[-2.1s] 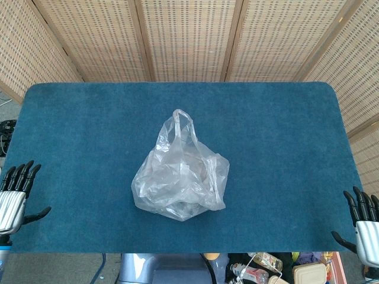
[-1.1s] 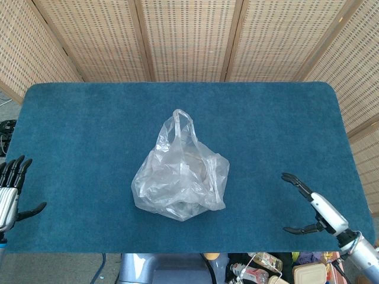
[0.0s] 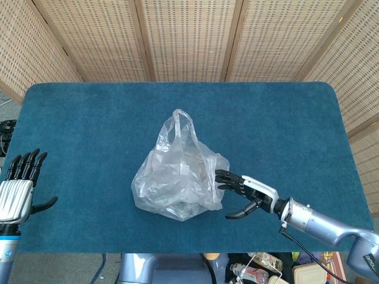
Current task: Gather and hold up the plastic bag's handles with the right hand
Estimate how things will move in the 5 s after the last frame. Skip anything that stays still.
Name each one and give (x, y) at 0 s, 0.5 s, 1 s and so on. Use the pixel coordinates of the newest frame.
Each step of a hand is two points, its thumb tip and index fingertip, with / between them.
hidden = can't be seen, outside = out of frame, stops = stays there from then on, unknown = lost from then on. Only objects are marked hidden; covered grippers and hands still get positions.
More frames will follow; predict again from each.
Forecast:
left robot hand: (57, 198)/(47, 153) (56, 197)/(45, 152) (55, 196)/(44, 152) (55, 195)/(43, 151) (55, 194)/(44, 150) (56, 193)/(44, 149) (57, 191)/(47, 147) (60, 189)/(50, 145) (94, 164)/(95, 119) (144, 140)/(159, 101) (169, 130)/(186, 103)
right robot hand: (226, 217)/(215, 172) (216, 211)/(204, 168) (202, 214)/(185, 177) (189, 199)/(173, 165) (185, 183)/(167, 153) (189, 176)/(171, 150) (190, 170)/(173, 142) (191, 175)/(173, 150) (195, 177)/(179, 154) (194, 177)/(178, 153) (193, 170)/(178, 146)

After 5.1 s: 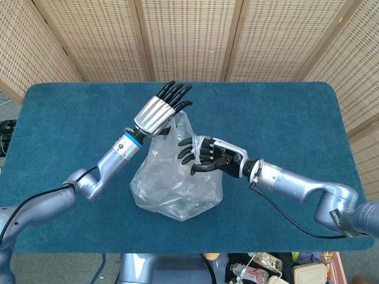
left robot hand: (174, 128)/(192, 104) (186, 121)/(199, 100) (192, 112)/(201, 92) (186, 106)/(190, 89) (171, 108)/(172, 82) (177, 111)/(178, 74) (184, 108)/(188, 76) (169, 110)/(173, 78) (168, 115)/(175, 83) (171, 113)/(179, 80) (175, 111)/(183, 76)
right robot hand: (193, 168)/(178, 144) (195, 167)/(180, 144) (196, 166)/(181, 143) (192, 168)/(178, 145) (186, 171)/(173, 148) (184, 173)/(171, 150) (184, 170)/(172, 146) (181, 159)/(171, 135) (175, 150)/(166, 125) (169, 146)/(164, 120) (163, 144)/(159, 119)

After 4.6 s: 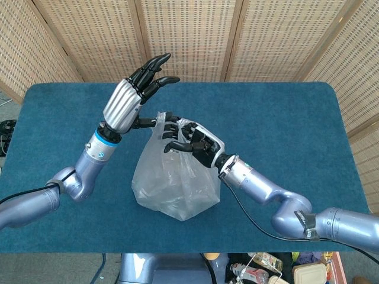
left robot hand: (172, 113)/(179, 79) (175, 111)/(183, 76) (176, 108)/(184, 73) (178, 105)/(186, 70) (184, 105)/(192, 70) (190, 107)/(198, 71) (193, 106)/(201, 70) (191, 106)/(199, 66) (186, 109)/(193, 60) (178, 112)/(184, 58) (162, 113)/(169, 59)
right robot hand: (168, 146)/(164, 119) (163, 144)/(158, 119) (164, 140)/(160, 117) (166, 138)/(159, 117) (163, 135)/(152, 117) (162, 134)/(150, 117) (161, 137)/(154, 120) (166, 135)/(161, 125) (171, 132)/(166, 129) (173, 133)/(169, 131) (176, 133)/(171, 131)

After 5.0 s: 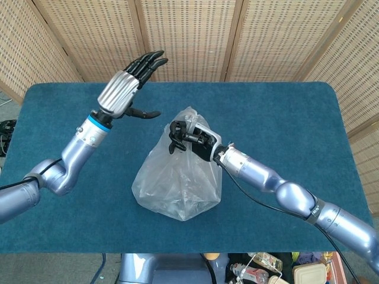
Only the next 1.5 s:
left robot hand: (160, 113)/(168, 60) (109, 110)/(103, 56) (66, 128)/(50, 74) (41, 161)/(20, 113)
right robot hand: (176, 133)/(171, 131) (181, 132)/(176, 132) (185, 130)/(181, 130) (183, 133)/(179, 133)

